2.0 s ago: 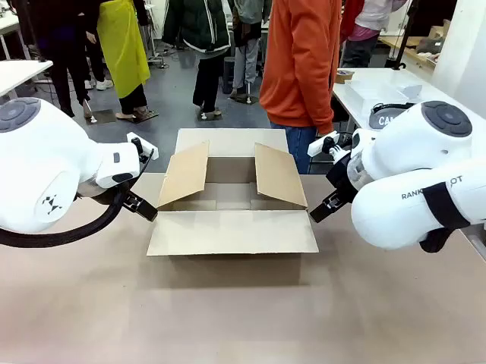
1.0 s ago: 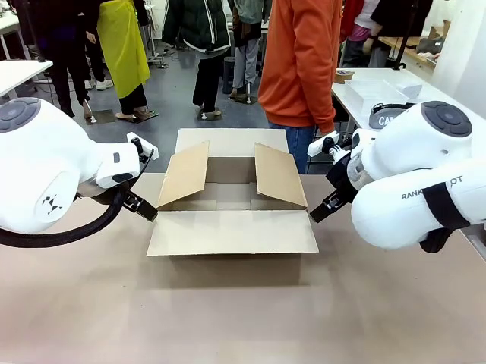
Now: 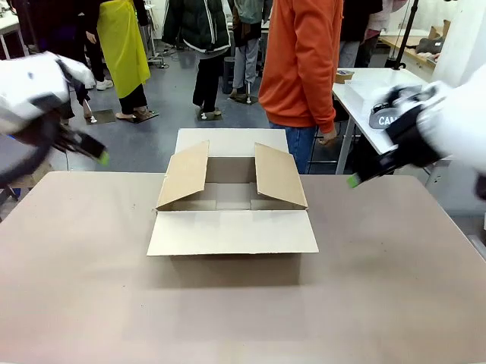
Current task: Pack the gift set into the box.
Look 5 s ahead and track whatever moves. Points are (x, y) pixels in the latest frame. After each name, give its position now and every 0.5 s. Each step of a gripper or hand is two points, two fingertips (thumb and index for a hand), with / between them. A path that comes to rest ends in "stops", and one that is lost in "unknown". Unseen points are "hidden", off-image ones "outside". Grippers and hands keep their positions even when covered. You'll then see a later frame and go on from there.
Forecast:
small white box: (409, 90) (409, 90) (409, 90) (409, 90) (409, 81) (403, 70) (389, 78) (376, 85) hidden hidden hidden
hand on the left: (336, 142)/(327, 146) (336, 142)/(327, 146) (333, 143)/(325, 148) (328, 144)/(319, 150) (324, 146)/(315, 152) (325, 147)/(316, 152) (327, 147)/(319, 152) (330, 147)/(321, 152) outside outside outside
hand on the right: outside outside outside (389, 79)/(399, 74) (411, 81)/(422, 72) (403, 69)/(415, 60) (385, 77)/(398, 69) (368, 85)/(381, 78) outside outside outside
robot's left gripper: (104, 160)/(69, 148) outside outside outside outside (111, 152)/(101, 171) (112, 150)/(102, 170) (197, 142)/(170, 157) (218, 151)/(187, 159) (218, 162)/(185, 166) (215, 167)/(183, 168)
robot's right gripper: (377, 175)/(351, 183) (473, 182)/(473, 158) outside outside (463, 184)/(477, 156) (376, 166)/(366, 154) (377, 165)/(367, 154) (304, 172)/(276, 168) (300, 165)/(269, 162) stops

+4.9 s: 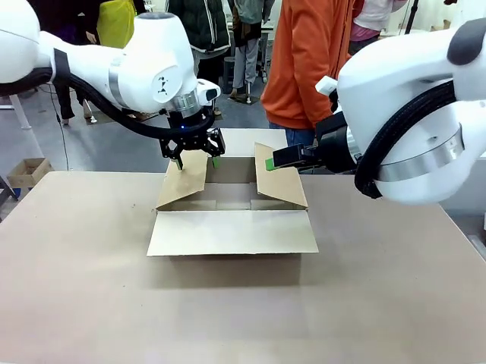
hand on the left: outside outside (308, 147)/(301, 154) (315, 149)/(307, 155) (322, 149)/(314, 155) (320, 149)/(312, 155) (318, 147)/(312, 153) outside outside outside (351, 123)/(342, 133)
robot's left gripper: (216, 166)/(183, 168) (211, 170)/(178, 170) (202, 161)/(168, 160) (178, 147)/(142, 150) (154, 141)/(119, 150) (132, 147)/(100, 160) (129, 158)/(100, 174) (127, 152)/(98, 168) stops
robot's right gripper: (298, 168)/(268, 165) (298, 168)/(268, 165) (298, 168)/(268, 165) (298, 168)/(268, 165) (298, 168)/(268, 165) (299, 168)/(268, 165) (299, 168)/(268, 165) (304, 202)/(272, 206) (318, 152)/(279, 162) (313, 156)/(275, 166) (276, 158)/(242, 170)

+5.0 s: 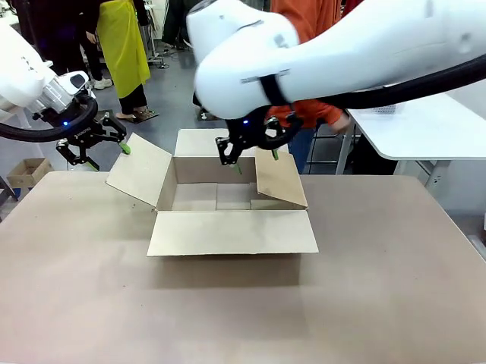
white plastic basket: (374, 96) hidden hidden (360, 89) (345, 97) (326, 107) (297, 105) (267, 101) (232, 105) (226, 169) (229, 193)
grey CAMPUS pencil case: hidden hidden hidden hidden hidden (316, 108) (291, 104) (259, 99) (224, 103) (215, 174) (219, 199)
small white box: hidden hidden hidden hidden hidden hidden hidden hidden (274, 103) (268, 165) (268, 190)
hand on the left: (351, 123)/(342, 133) outside outside (334, 90)/(333, 99) (313, 91)/(314, 103) (287, 93)/(290, 108) (257, 86)/(257, 100) (227, 76)/(222, 89) (188, 79)/(180, 88) (180, 143)/(163, 155) (193, 174)/(170, 190)
hand on the right: outside outside outside outside outside outside outside outside (287, 92)/(289, 108) (280, 151)/(288, 160) (277, 176)/(287, 187)
robot's right gripper: (276, 158)/(242, 170) (278, 160)/(247, 172) (293, 157)/(262, 170) (330, 146)/(295, 156) (351, 159)/(315, 158) (354, 167)/(319, 163) stops

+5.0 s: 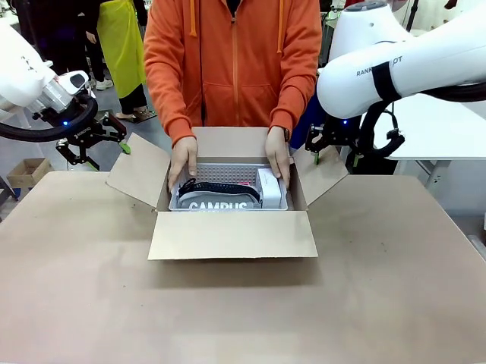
cardboard box: (232, 199) (232, 199) (232, 199) (232, 199) (232, 199) (232, 199) (232, 199) (232, 199) (232, 199) (237, 203) (239, 213)
hand on the left: (193, 174)/(170, 190) outside outside outside (173, 154)/(163, 164) (178, 168)/(172, 179) (182, 181)/(182, 193) (159, 198)/(168, 217) (157, 202)/(164, 228) (193, 181)/(182, 207) (205, 165)/(183, 181)
hand on the right: (277, 176)/(287, 187) outside outside outside (303, 159)/(311, 165) (292, 158)/(298, 163) (281, 156)/(285, 161) (276, 158)/(291, 167) (267, 162)/(288, 168) (266, 174)/(281, 174) (275, 201)/(297, 213)
robot's left gripper: (128, 153)/(99, 169) (128, 153)/(99, 169) (129, 142)/(103, 161) (13, 81)/(29, 122) (24, 100)/(50, 137) (11, 92)/(40, 131) stops
robot's right gripper: (354, 165)/(318, 161) (354, 165)/(318, 161) (350, 161)/(315, 154) (398, 153)/(380, 124) (408, 178)/(407, 141) (410, 168)/(409, 130) stops

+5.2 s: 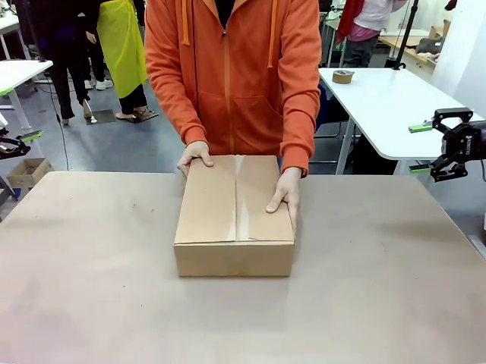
hand on the right: (270, 210)/(294, 230) (268, 195)/(289, 215) (264, 165)/(282, 182) (264, 165)/(282, 183) (264, 165)/(282, 183) (264, 165)/(283, 184) (264, 165)/(283, 184) (264, 165)/(283, 184) (264, 165)/(283, 184) (264, 165)/(283, 184) (267, 159)/(279, 165)
robot's left gripper: (12, 93)/(41, 133) (14, 93)/(42, 133) (141, 114)/(153, 146) (162, 132)/(170, 158) (184, 146)/(194, 148) (170, 148)/(184, 131) (175, 152)/(187, 135) (200, 192)/(209, 169) (204, 198)/(214, 175) stops
robot's right gripper: (411, 169)/(409, 131) (410, 169)/(408, 131) (311, 163)/(300, 137) (292, 170)/(281, 149) (262, 137)/(260, 131) (263, 142)/(273, 154) (257, 151)/(269, 169) (244, 176)/(254, 199) (252, 176)/(257, 195) stops

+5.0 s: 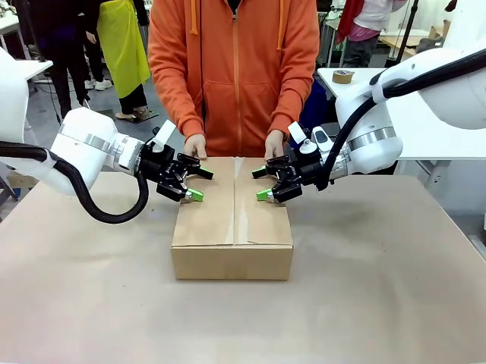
brown tape roll: (342, 77) (342, 77) (342, 77) (340, 75) (318, 76) (274, 88) (249, 100) (245, 109) (242, 122) (238, 133) (238, 135)
hand on the left: (204, 158)/(189, 167) (228, 164)/(217, 172) (252, 162)/(243, 167) (298, 122)/(291, 128) (317, 86)/(314, 94) (265, 75)/(263, 82) (229, 59)/(227, 66) (233, 115)/(225, 122) (236, 192)/(226, 199) (241, 256)/(234, 262) (241, 267)/(235, 276)
hand on the right: (267, 159)/(279, 165) (293, 133)/(304, 137) (320, 95)/(331, 95) (329, 71)/(346, 74) (314, 71)/(327, 85) (278, 76)/(281, 93) (250, 78)/(256, 94) (246, 89)/(254, 105) (242, 108)/(252, 121) (238, 124)/(249, 136) (238, 127)/(248, 140)

